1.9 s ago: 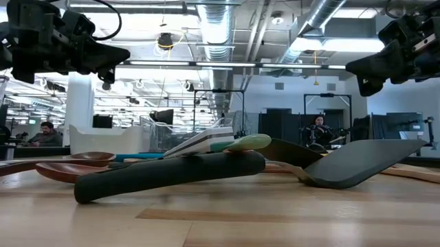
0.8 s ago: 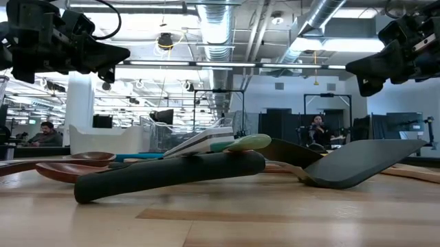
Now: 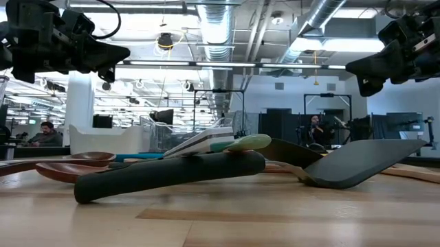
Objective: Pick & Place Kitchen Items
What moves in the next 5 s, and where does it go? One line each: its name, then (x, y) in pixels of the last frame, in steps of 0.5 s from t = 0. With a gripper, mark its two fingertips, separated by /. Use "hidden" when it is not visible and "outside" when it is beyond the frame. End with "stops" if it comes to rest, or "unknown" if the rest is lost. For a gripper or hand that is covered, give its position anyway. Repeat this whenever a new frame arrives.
robot's right gripper: (347, 69)/(347, 70) (346, 56)/(345, 56) (340, 44)/(340, 44) (339, 37)/(339, 37) (345, 27)/(345, 27) (326, 37)/(326, 37) (314, 42)/(314, 42) (308, 63)/(308, 63) (303, 88)/(303, 88) (313, 112)/(313, 112) (321, 121)/(321, 121)

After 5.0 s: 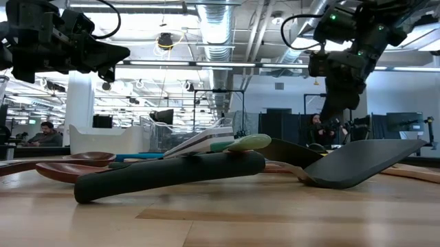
robot's right gripper: (321, 121)/(321, 121) (324, 119)/(324, 120) (322, 119)/(322, 122) (323, 122)/(324, 127) (323, 122)/(323, 127) (326, 136)/(326, 140) (330, 142)/(331, 146) (327, 145)/(330, 149) (331, 171)/(333, 171) (326, 167)/(328, 167) (326, 167)/(327, 167)

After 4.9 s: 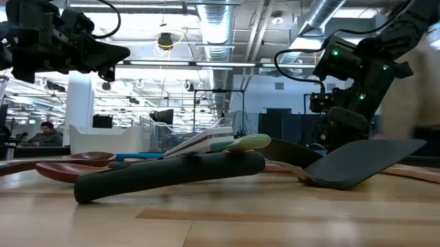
yellow plastic spoon: hidden hidden (338, 142) (324, 110) (322, 77) (323, 80) (324, 84) (310, 83) (297, 80) (278, 79) (253, 81)
robot's left gripper: (130, 53)/(130, 53) (130, 53)/(130, 53) (130, 53)/(130, 53) (130, 53)/(130, 53) (131, 54)/(131, 54) (137, 59)/(137, 59) (143, 54)/(143, 54) (176, 65)/(176, 65) (214, 76)/(215, 75) (224, 71)/(225, 69) (225, 70)/(229, 64)
robot's right gripper: (326, 167)/(327, 167) (327, 168)/(328, 168) (318, 151)/(318, 151) (313, 117)/(313, 117) (311, 76)/(312, 75) (318, 87)/(318, 86) (311, 83)/(312, 83) (295, 80)/(296, 80) (285, 82)/(286, 81) (269, 81)/(270, 81) (240, 83)/(241, 83)

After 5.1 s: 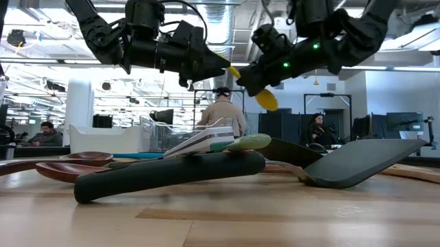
yellow plastic spoon: (248, 82) (239, 77) (232, 74) (232, 73) (231, 71) (231, 72) (231, 72) (230, 72) (223, 78) (211, 91) (197, 110)
robot's left gripper: (225, 70)/(230, 63) (225, 62)/(230, 52) (228, 54)/(231, 45) (228, 53)/(231, 47) (229, 51)/(230, 50) (229, 51)/(230, 50) (229, 52)/(230, 51) (229, 51)/(229, 50) (221, 61)/(222, 60) (209, 71)/(210, 70) (197, 92)/(198, 91)
robot's right gripper: (236, 83)/(237, 83) (225, 76)/(226, 76) (223, 74)/(224, 74) (223, 73)/(224, 72) (223, 73)/(224, 72) (222, 73)/(224, 73) (223, 75)/(224, 74) (223, 74)/(226, 73) (254, 76)/(263, 70) (283, 81)/(288, 77) (294, 89)/(297, 86)

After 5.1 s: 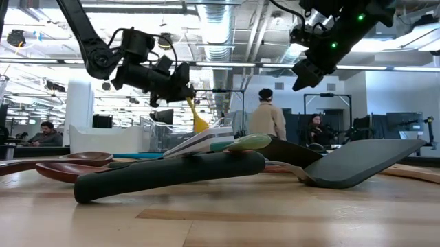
yellow plastic spoon: (195, 114) (191, 122) (187, 131) (185, 133) (182, 136) (180, 140) (178, 143) stops
robot's left gripper: (194, 95)/(195, 95) (191, 106)/(192, 105) (190, 119)/(192, 117) (182, 106)/(190, 101) (179, 86)/(188, 81) (193, 79)/(198, 74) (201, 71)/(201, 71) (191, 63)/(191, 63) (166, 34)/(166, 34) (160, 44)/(160, 44) (159, 44)/(159, 44)
robot's right gripper: (294, 89)/(297, 86) (292, 87)/(295, 85) (291, 86)/(294, 84) (291, 86)/(293, 84) (291, 86)/(293, 84) (294, 89)/(296, 87) (295, 101)/(295, 100) (279, 102)/(279, 102) (273, 96)/(273, 96) stops

